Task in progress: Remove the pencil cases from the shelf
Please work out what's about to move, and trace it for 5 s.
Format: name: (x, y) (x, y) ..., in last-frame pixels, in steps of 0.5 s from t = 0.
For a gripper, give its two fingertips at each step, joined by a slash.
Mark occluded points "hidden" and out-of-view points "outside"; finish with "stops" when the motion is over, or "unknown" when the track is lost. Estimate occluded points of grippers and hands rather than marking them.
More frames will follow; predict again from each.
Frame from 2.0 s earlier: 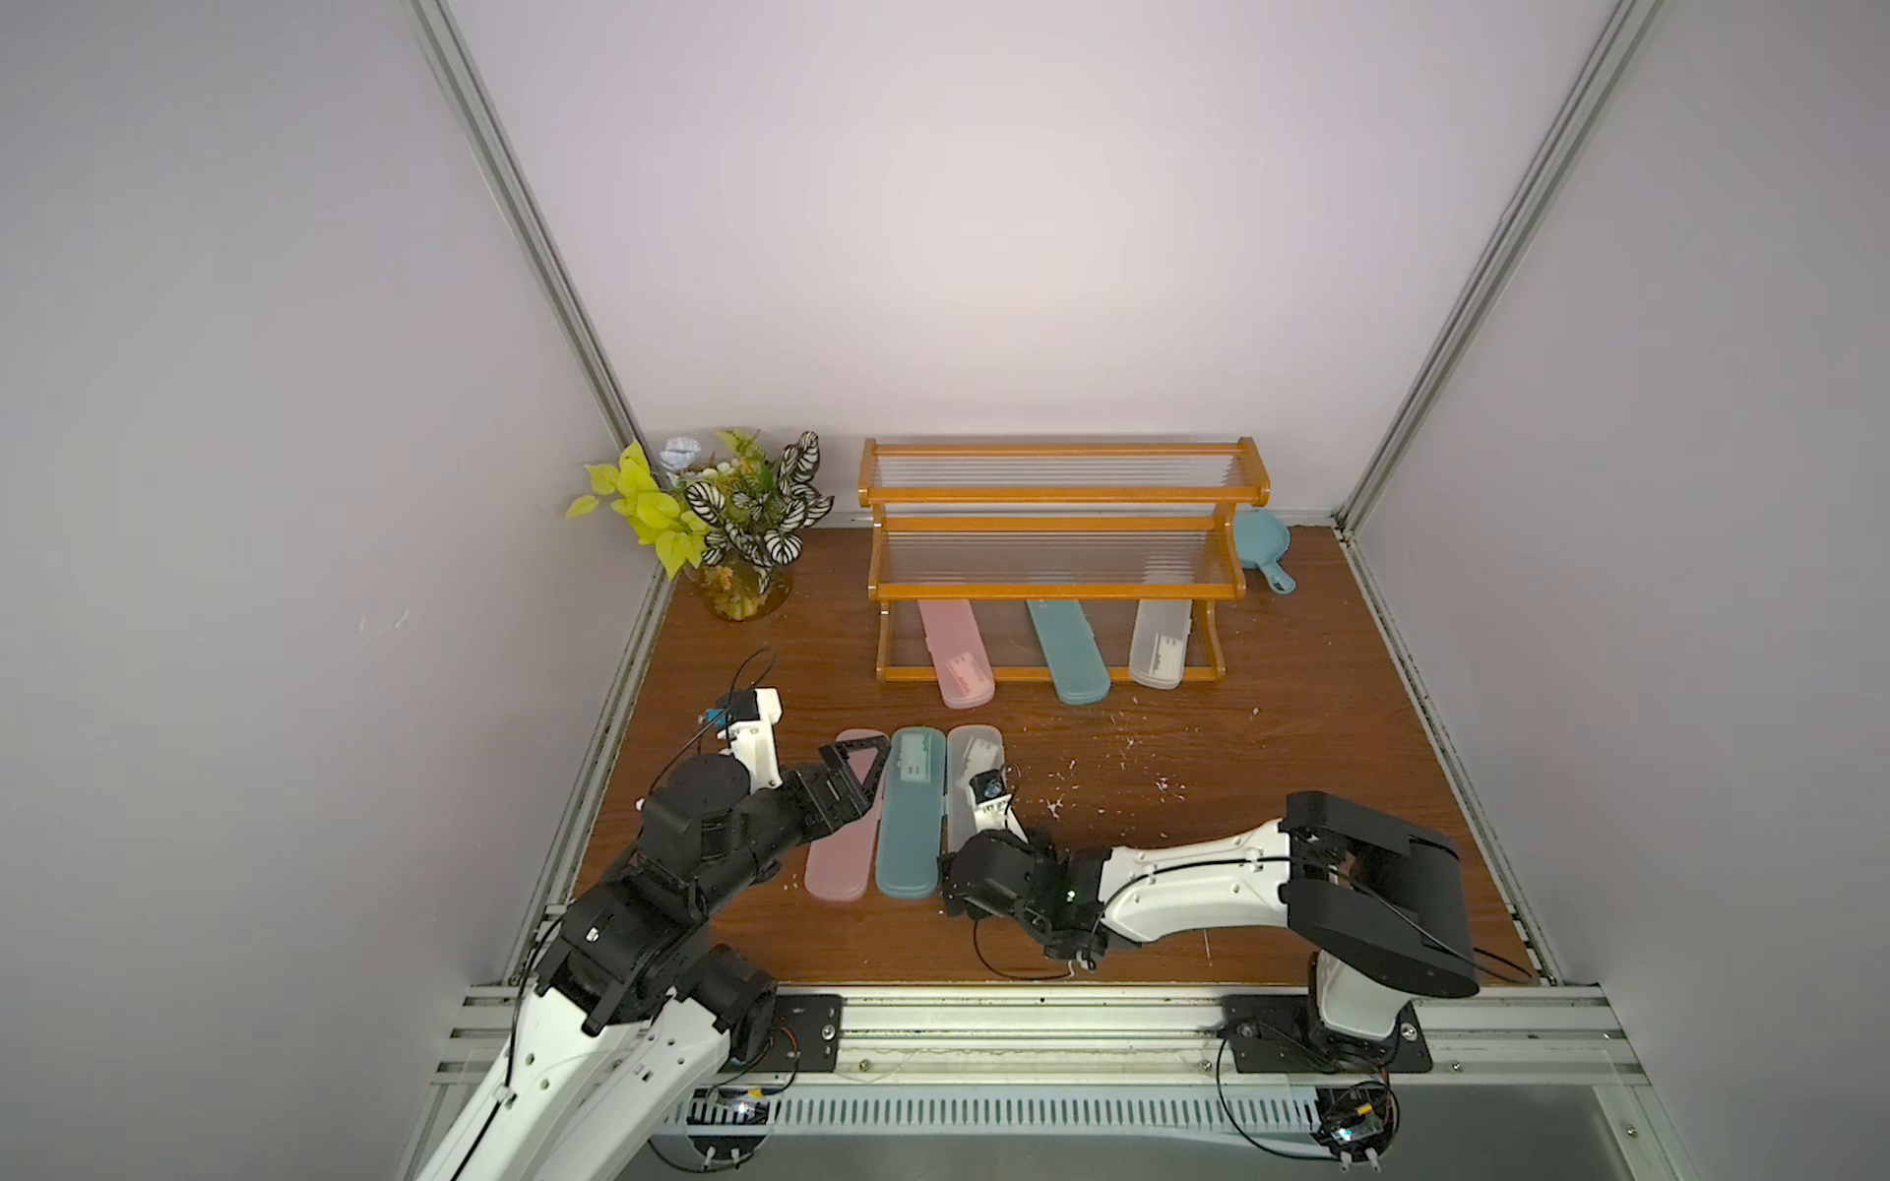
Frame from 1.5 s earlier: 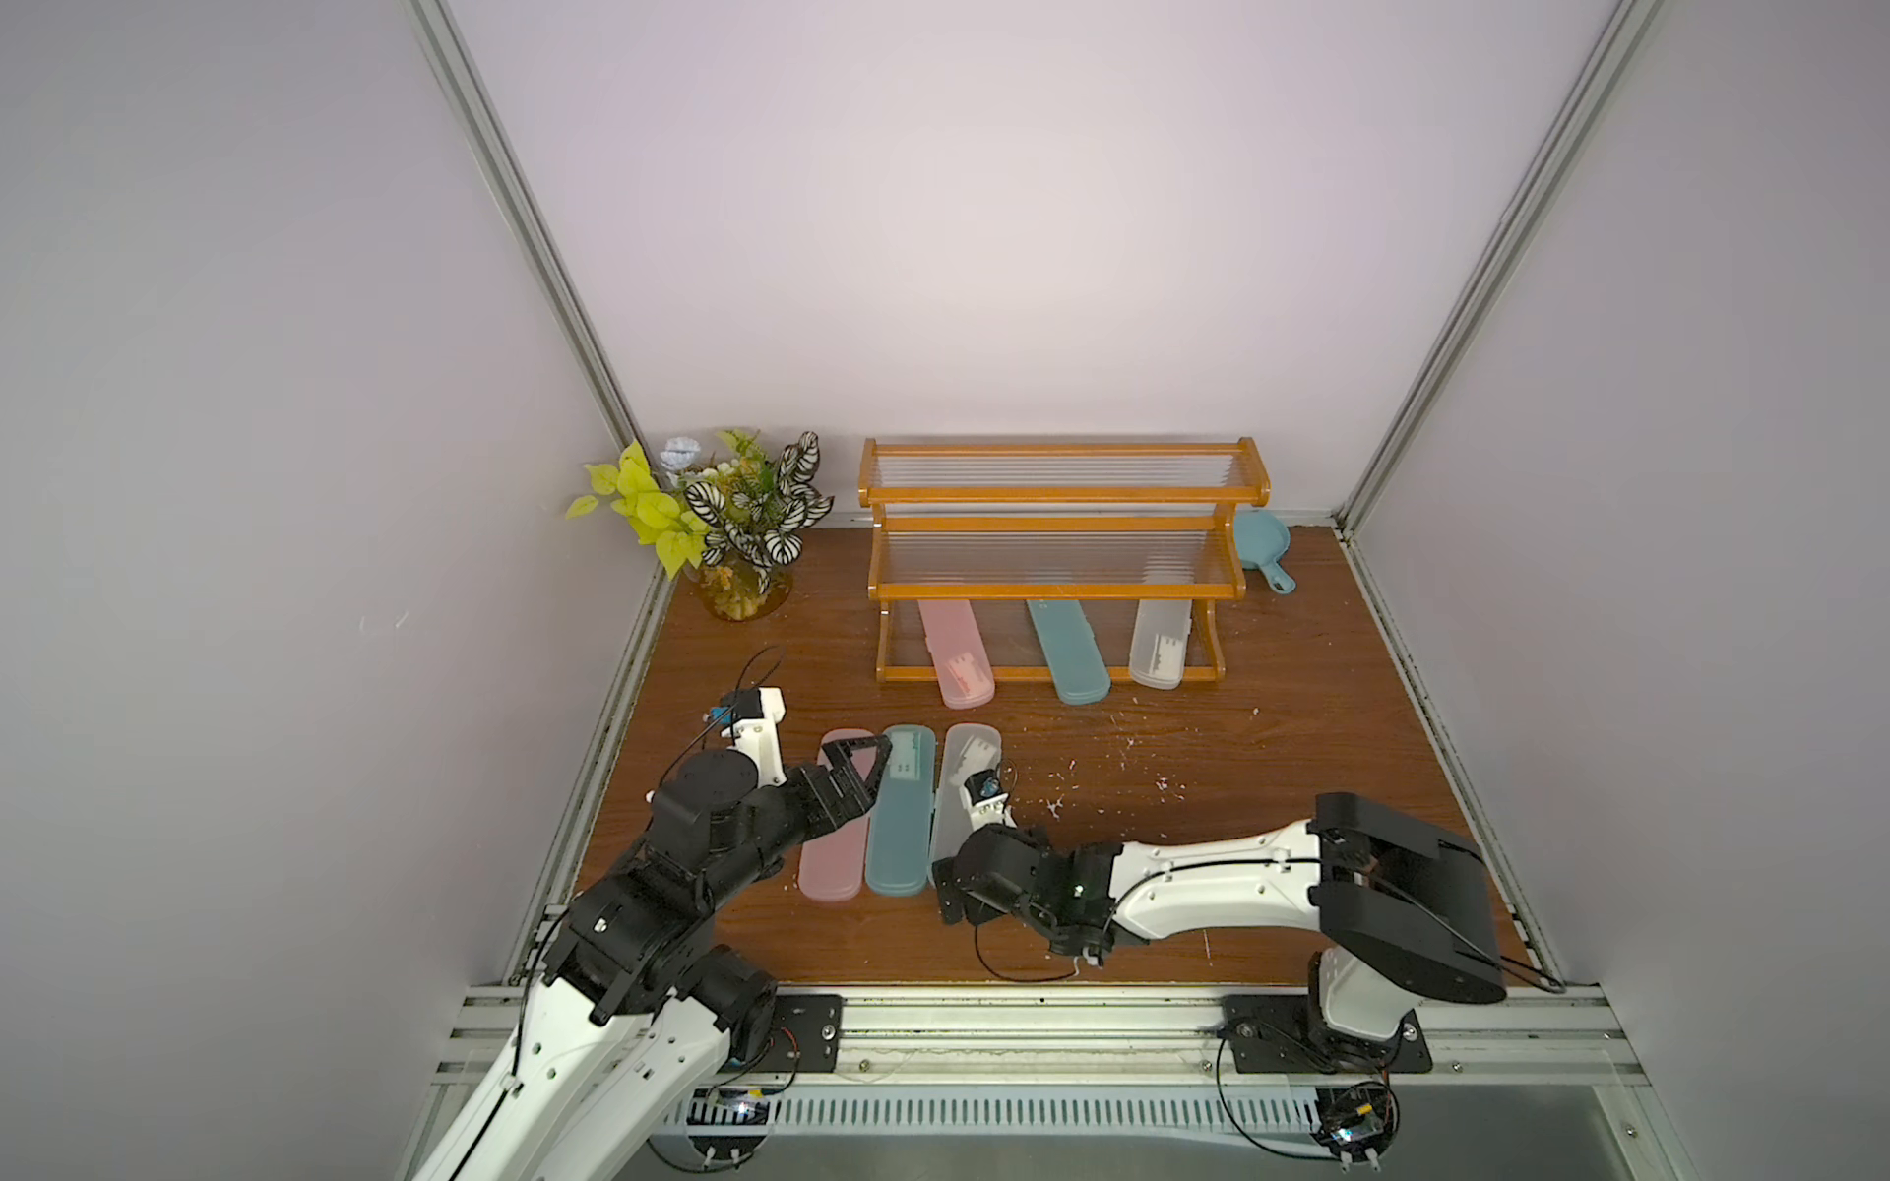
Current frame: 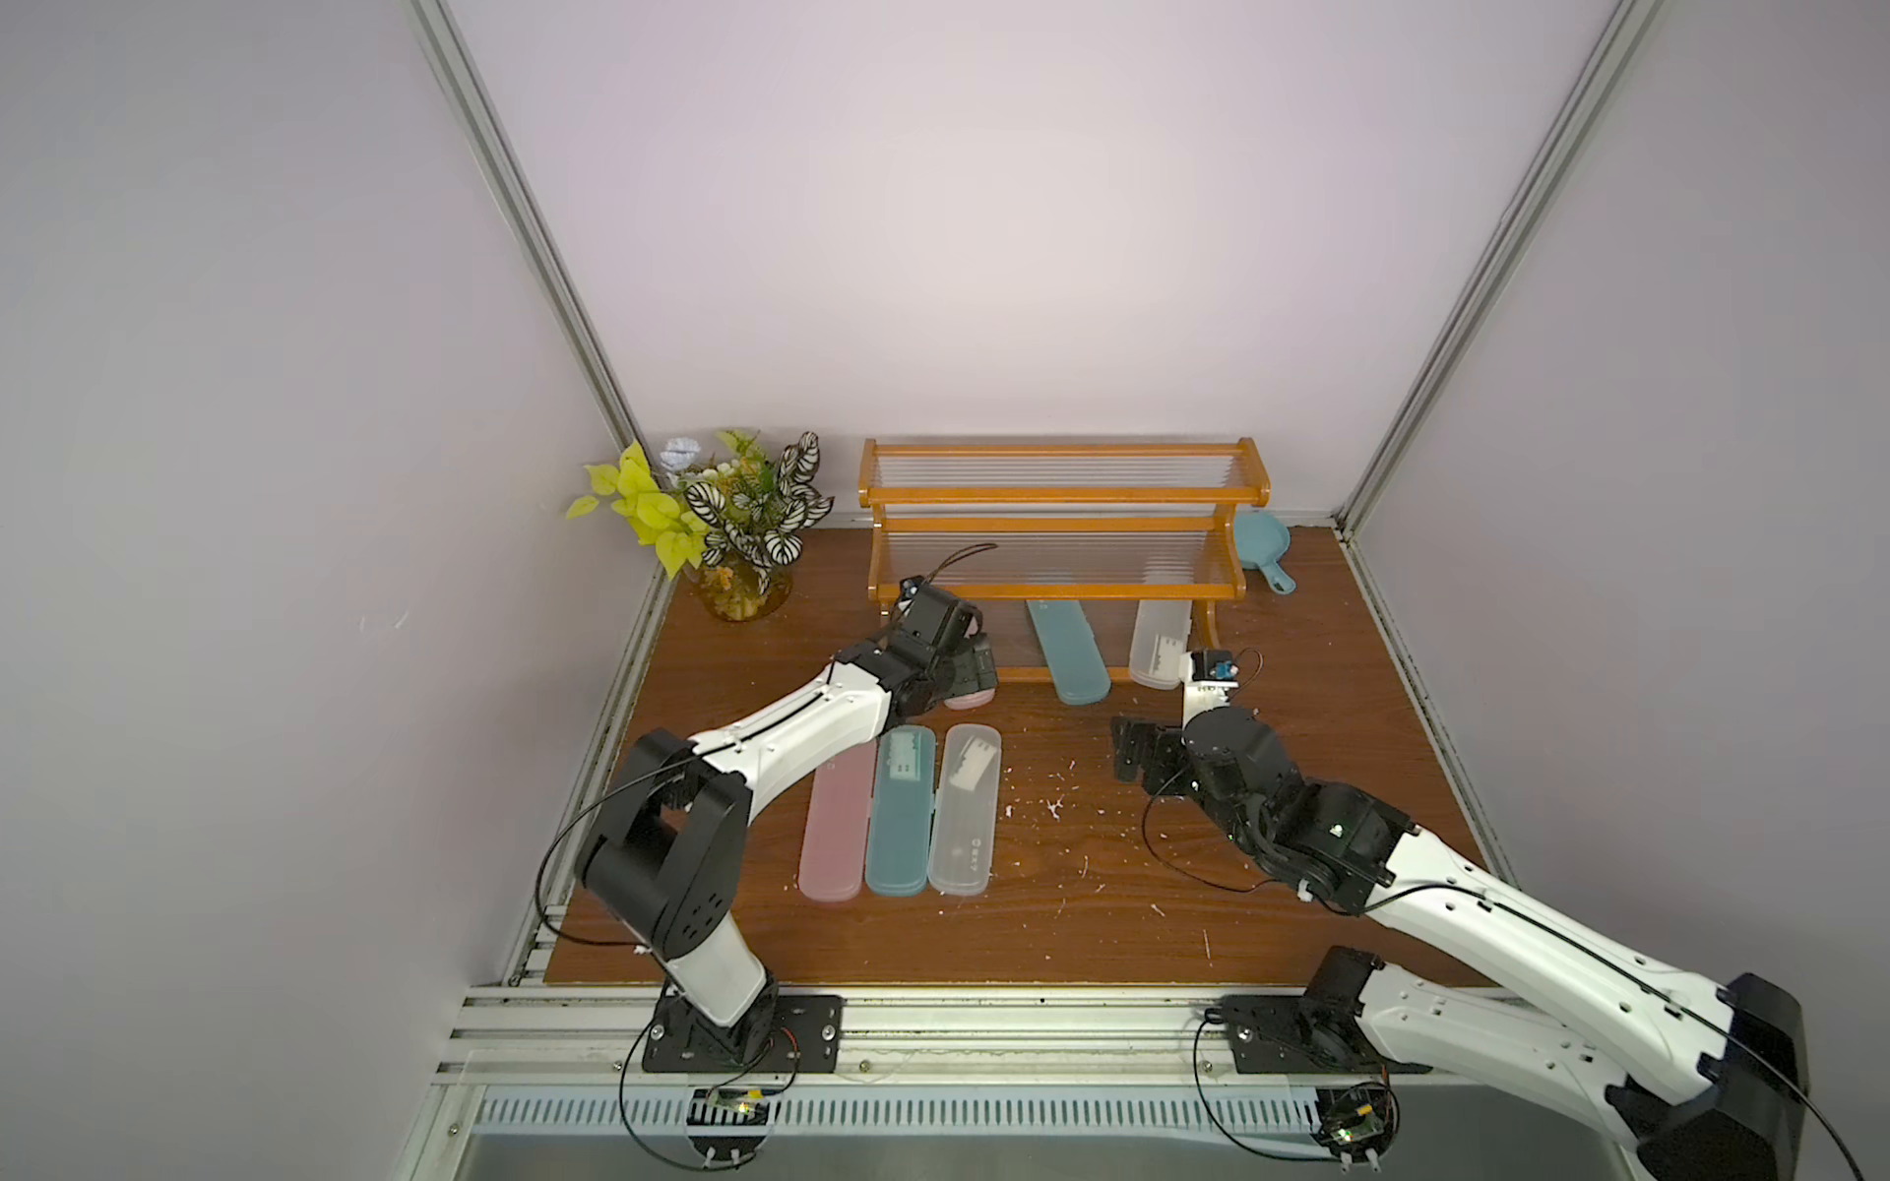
pink pencil case with eraser: (954, 647) (954, 647) (953, 644) (952, 642) (951, 641) (951, 641) (951, 641) (948, 641) (945, 658) (963, 697) (1005, 748)
robot's left gripper: (921, 673)/(985, 658) (933, 674)/(996, 663) (941, 671)/(1004, 662) (928, 686)/(993, 678) (937, 677)/(1000, 670) (940, 681)/(998, 677) (948, 674)/(995, 671) (945, 679)/(987, 676) (930, 684)/(973, 680) (951, 740)/(997, 738) (986, 793)/(1033, 793)
robot's right gripper: (1113, 719)/(1187, 720) (1138, 724)/(1214, 731) (1145, 723)/(1220, 730) (1148, 723)/(1224, 730) (1150, 727)/(1227, 732) (1153, 729)/(1231, 735) (1155, 731)/(1232, 736) (1157, 730)/(1234, 736) stops

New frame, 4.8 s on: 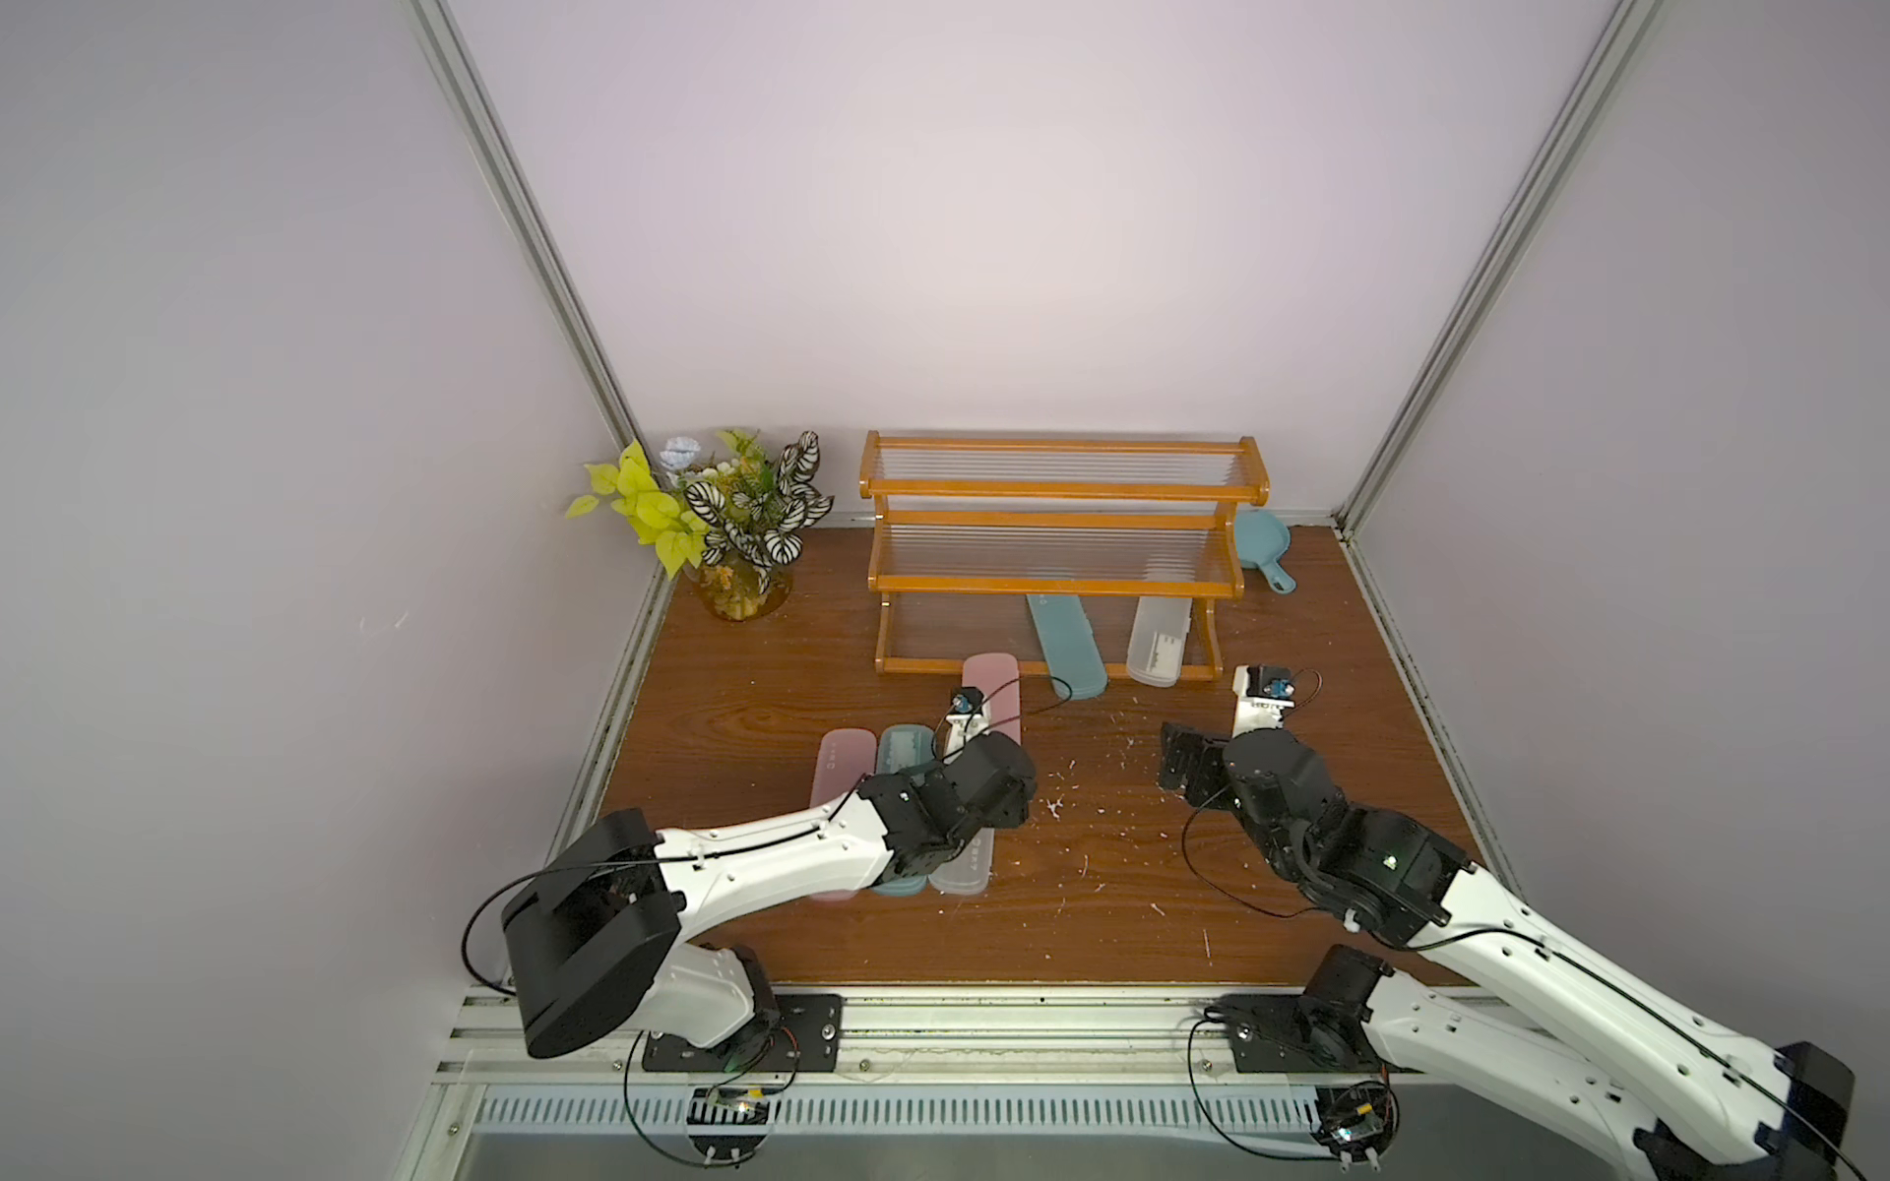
pink pencil case with eraser: (992, 726) (1024, 780) (1033, 801) stops
robot's left gripper: (975, 770)/(1022, 769) (1007, 824)/(1055, 827) (1020, 847)/(1067, 851) (1015, 853)/(1080, 858) (1001, 823)/(1077, 828) (928, 777)/(1001, 777) (871, 744)/(943, 736) (866, 744)/(939, 742) (856, 746)/(930, 744) stops
robot's right gripper: (1164, 724)/(1243, 733) (1171, 719)/(1250, 731) (1193, 723)/(1270, 741) (1196, 735)/(1272, 753) (1146, 739)/(1217, 748) (1100, 727)/(1162, 727) (1078, 685)/(1137, 681) (1060, 679)/(1120, 669) (1051, 684)/(1112, 673) (1039, 665)/(1096, 654) (1038, 661)/(1087, 652)

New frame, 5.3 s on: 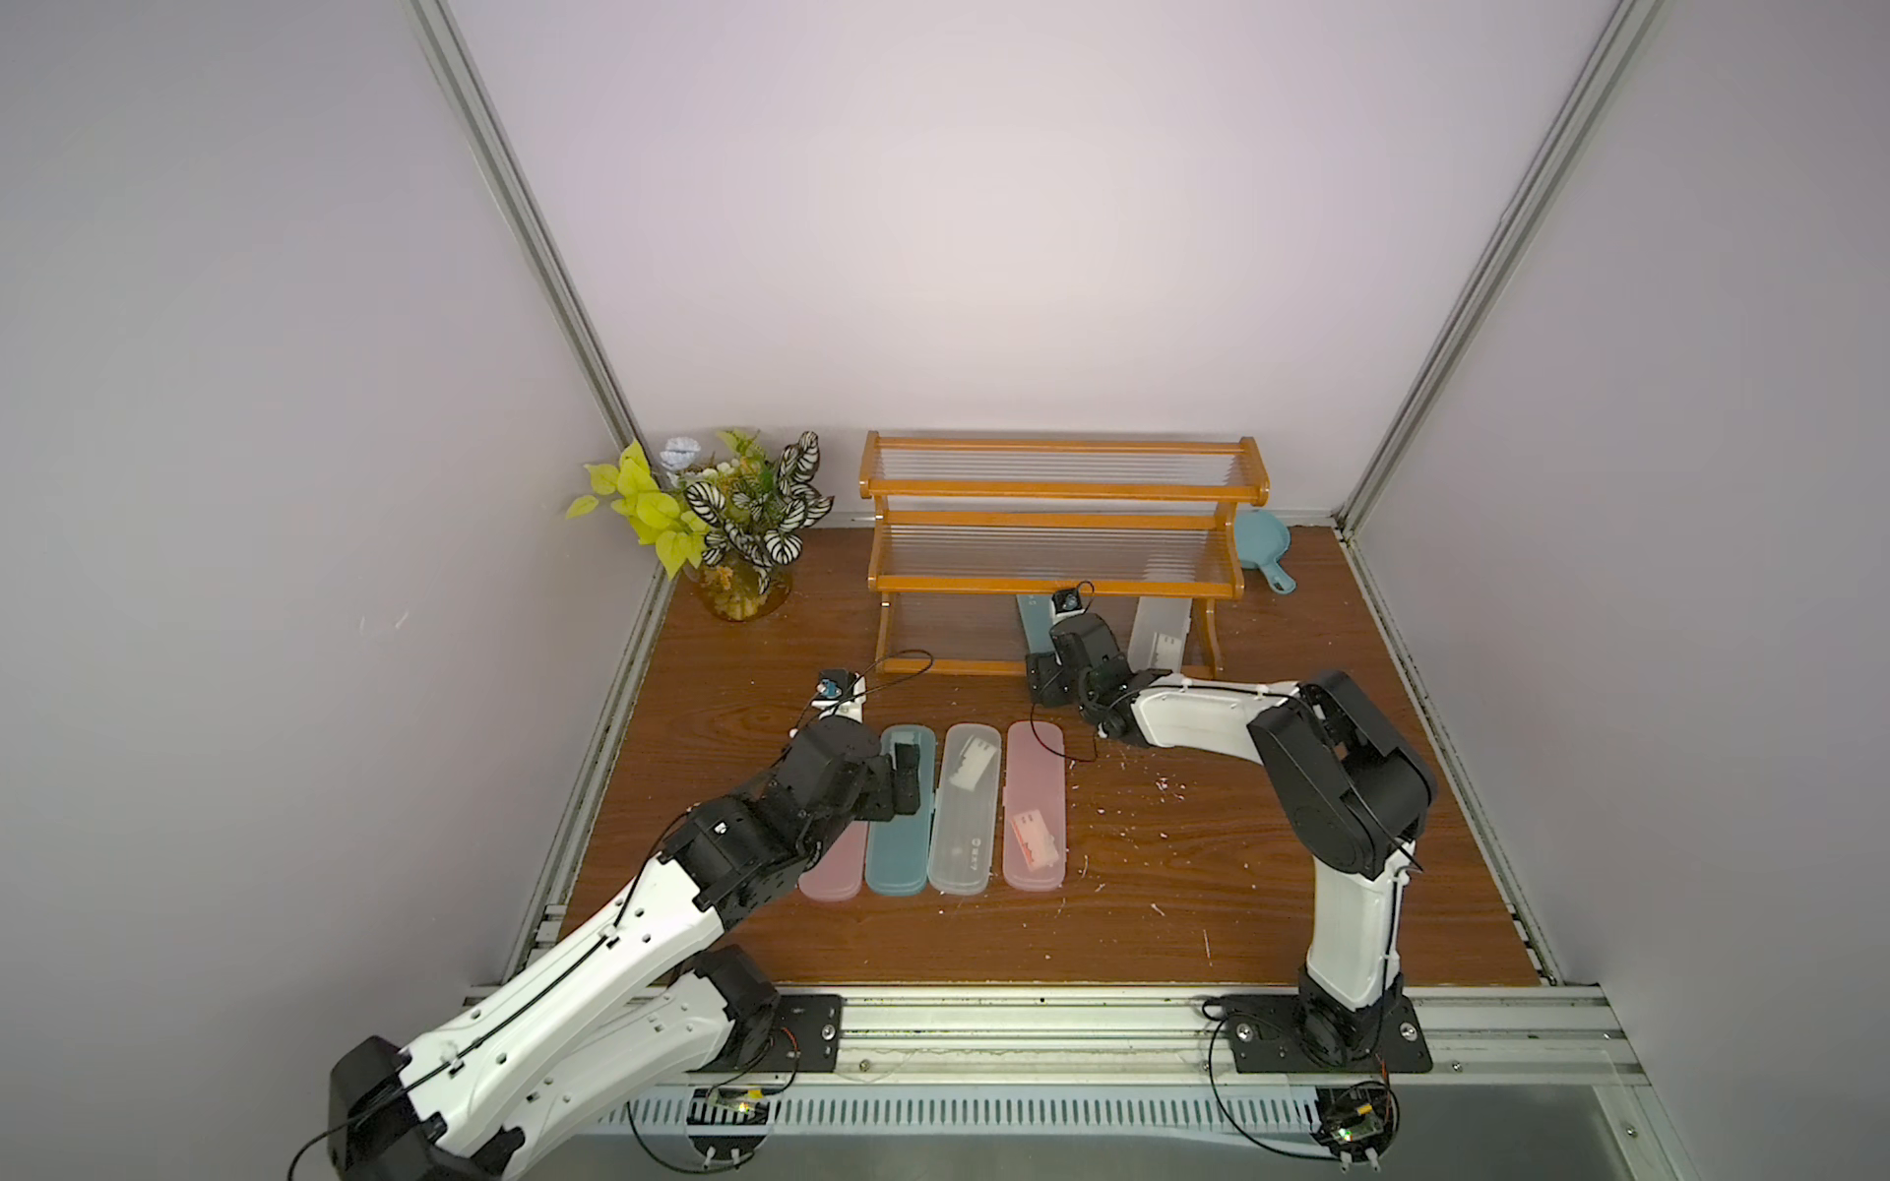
plain teal pencil case: (1048, 641) (1048, 647) (1073, 689) (1096, 739) (1111, 782) (1101, 803) stops
robot's right gripper: (1034, 663)/(1083, 654) (1039, 671)/(1090, 661) (1066, 737)/(1120, 726) (1099, 794)/(1155, 787) (1093, 821)/(1149, 818) (1082, 840)/(1138, 838) (1069, 839)/(1138, 838) (1107, 787)/(1177, 796) (1162, 722)/(1231, 737) (1138, 665)/(1201, 678) (1123, 657)/(1183, 670)

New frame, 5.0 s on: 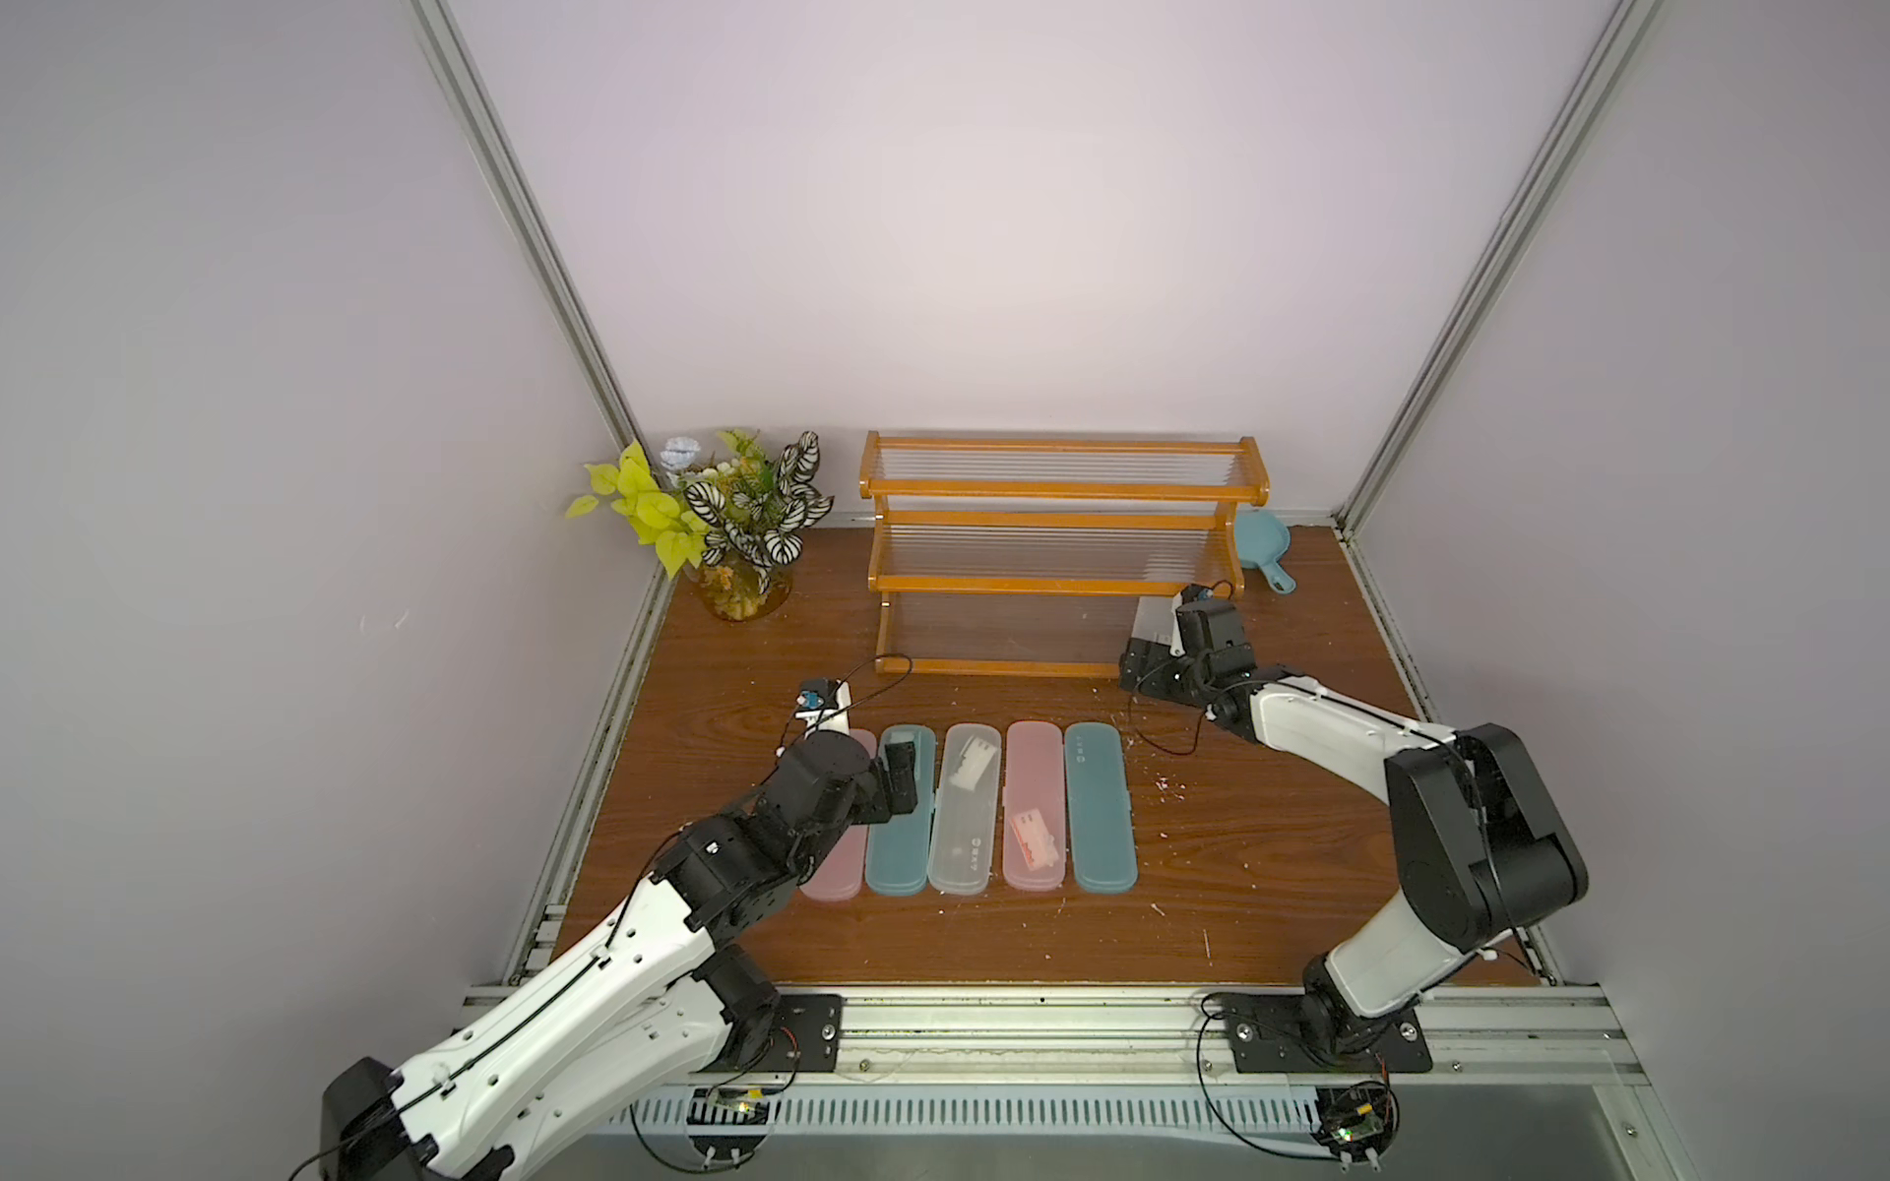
clear pencil case: (1161, 632) (1161, 632) (1161, 632) (1161, 632) (1161, 628) (1161, 626) (1165, 642) (1170, 676) (1177, 720) (1176, 762) (1161, 779)
robot's right gripper: (1124, 659)/(1185, 672) (1122, 652)/(1183, 666) (1131, 653)/(1191, 666) (1126, 649)/(1187, 662) (1129, 651)/(1186, 663) (1132, 648)/(1183, 660) (1137, 667)/(1189, 678) (1146, 726)/(1201, 733) (1159, 777)/(1215, 781) (1160, 814)/(1215, 819) (1147, 833)/(1201, 837)

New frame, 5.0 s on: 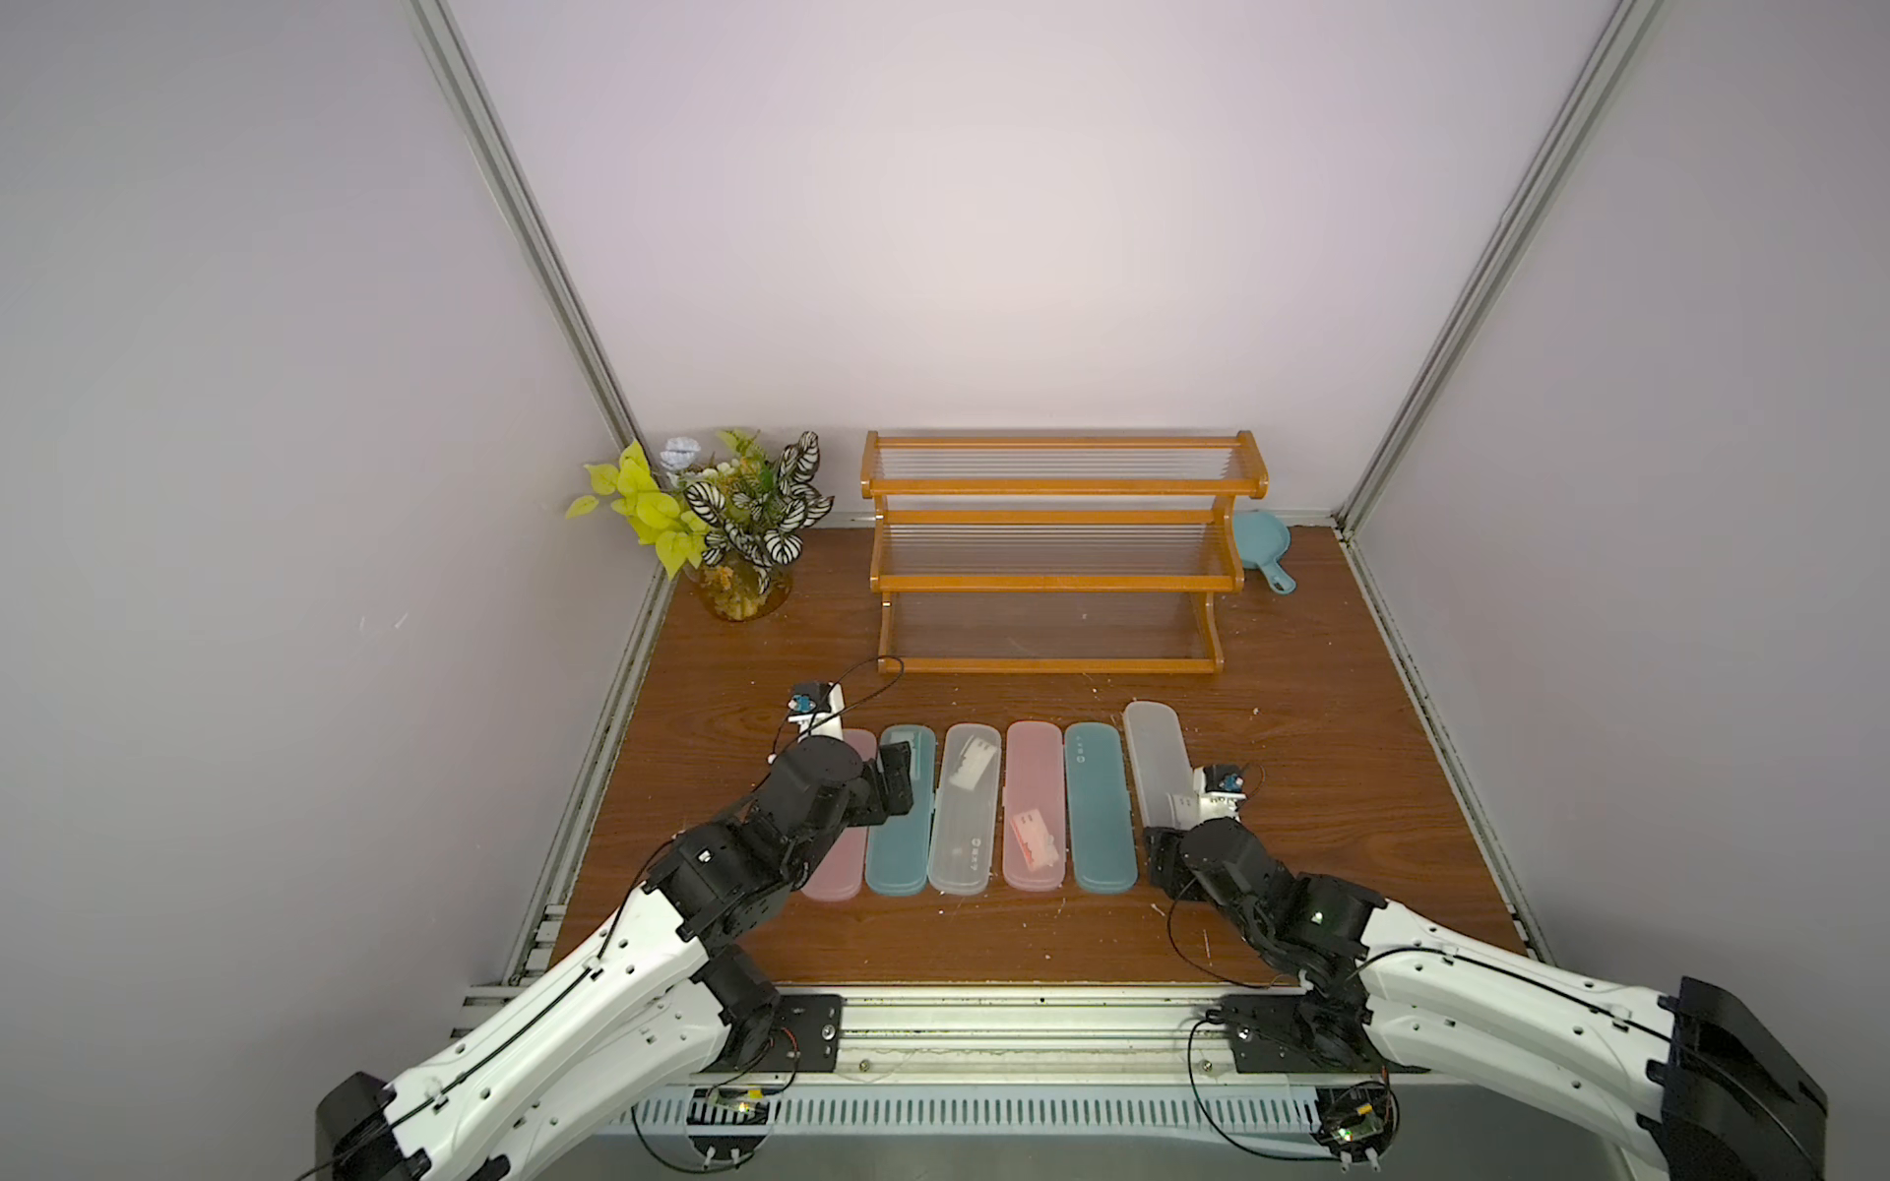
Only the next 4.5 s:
robot's left gripper: (835, 755)/(906, 746) (833, 759)/(904, 749) (830, 762)/(901, 750) (830, 764)/(901, 752) (820, 738)/(896, 732) (737, 670)/(811, 654) (706, 694)/(778, 680) (745, 687)/(813, 686) stops
robot's right gripper: (1147, 833)/(1201, 837) (1140, 852)/(1194, 855) (1139, 856)/(1196, 862) (1141, 859)/(1211, 869) (1139, 790)/(1213, 801) (1206, 706)/(1280, 725) (1246, 684)/(1323, 697) (1253, 680)/(1329, 691) (1242, 678)/(1314, 686) (1232, 685)/(1304, 688)

